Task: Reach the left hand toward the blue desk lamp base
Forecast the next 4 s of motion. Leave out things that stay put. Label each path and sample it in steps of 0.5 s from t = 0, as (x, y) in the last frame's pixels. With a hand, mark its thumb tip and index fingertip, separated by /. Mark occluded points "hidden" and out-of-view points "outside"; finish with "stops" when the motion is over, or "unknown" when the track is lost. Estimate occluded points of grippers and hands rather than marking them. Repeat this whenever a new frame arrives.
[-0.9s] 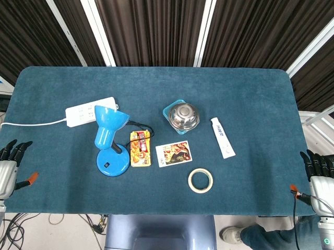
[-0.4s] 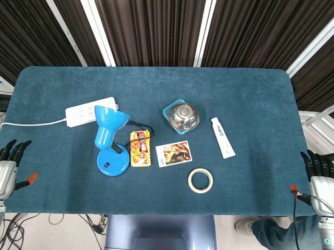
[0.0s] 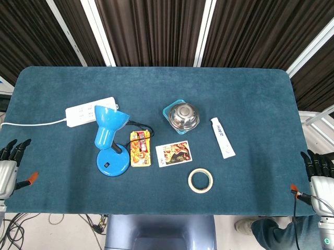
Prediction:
left robot hand: (38, 172)/(31, 140) (39, 172)/(32, 140) (62, 173)/(72, 154) (79, 178)/(90, 160) (91, 180)/(103, 164) (95, 180)/(108, 164) (93, 177)/(105, 160) (75, 174)/(81, 150) (54, 176)/(52, 144)

